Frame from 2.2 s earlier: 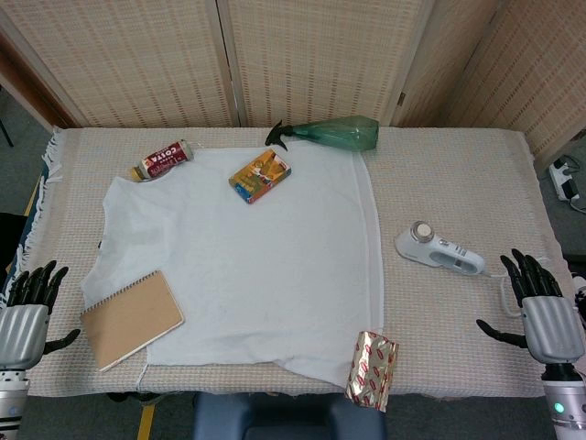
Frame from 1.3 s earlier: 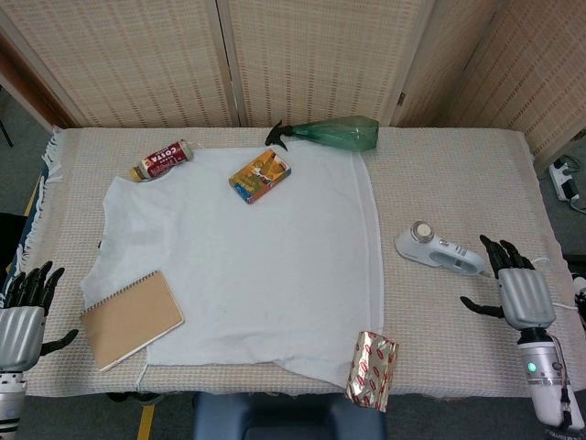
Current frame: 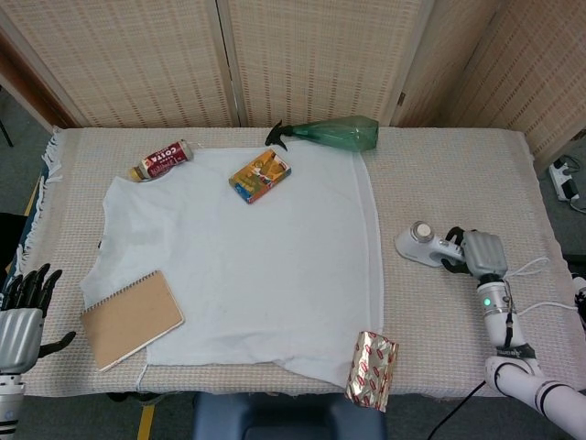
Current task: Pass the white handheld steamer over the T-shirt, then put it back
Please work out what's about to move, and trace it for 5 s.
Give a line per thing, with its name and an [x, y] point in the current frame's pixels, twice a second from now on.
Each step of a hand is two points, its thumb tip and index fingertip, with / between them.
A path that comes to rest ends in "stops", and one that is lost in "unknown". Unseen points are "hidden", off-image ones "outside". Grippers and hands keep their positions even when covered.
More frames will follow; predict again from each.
white handheld steamer: [438, 250] [438, 253] [426, 260] [406, 250] [367, 240] [336, 250] [332, 250] [340, 245] [348, 234] [323, 238] [355, 225]
left robot hand: [74, 333]/[60, 270] [76, 334]/[63, 271] [98, 319]/[89, 263] [152, 281]/[163, 253] [221, 298]/[233, 270] [225, 314]/[238, 283] [226, 320]/[239, 291] [226, 323]/[239, 294] stops
right robot hand: [442, 260]/[447, 237] [441, 260]/[444, 241] [430, 266]/[433, 246] [414, 258]/[413, 237] [375, 247]/[372, 227] [342, 256]/[337, 237] [338, 256]/[334, 238] [346, 252]/[343, 233] [350, 241]/[349, 222] [327, 244]/[324, 226] [358, 231]/[357, 213]

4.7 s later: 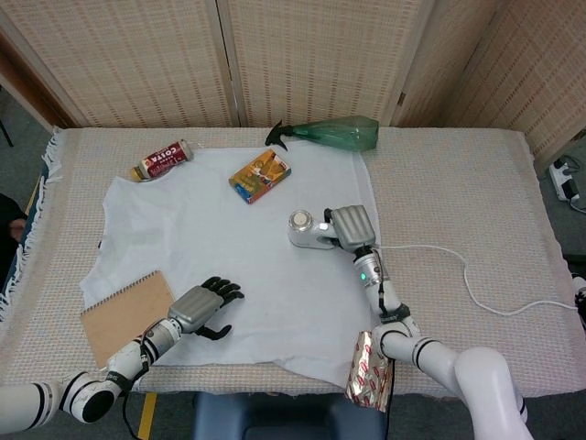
white handheld steamer: [326, 234] [380, 217] [339, 228] [326, 229] [353, 219] [354, 224] [320, 255] [313, 276] [349, 274] [395, 256] [438, 240]
left robot hand: [231, 325]/[244, 296] [228, 325]/[241, 296] [229, 325]/[241, 295] [229, 326]/[241, 296] [228, 327]/[242, 297] [229, 328]/[243, 298] [229, 329]/[243, 298] [229, 329]/[242, 299] [231, 329]/[243, 299] [230, 323]/[242, 289] [219, 311]/[227, 273]
right robot hand: [330, 240]/[327, 222] [383, 224]/[384, 204] [341, 234]/[340, 215] [329, 235]/[327, 217] [357, 225]/[357, 207] [357, 231]/[356, 212] [323, 260]/[318, 242] [319, 279]/[313, 263] [356, 279]/[349, 261] [400, 262]/[396, 243] [441, 247]/[441, 227]

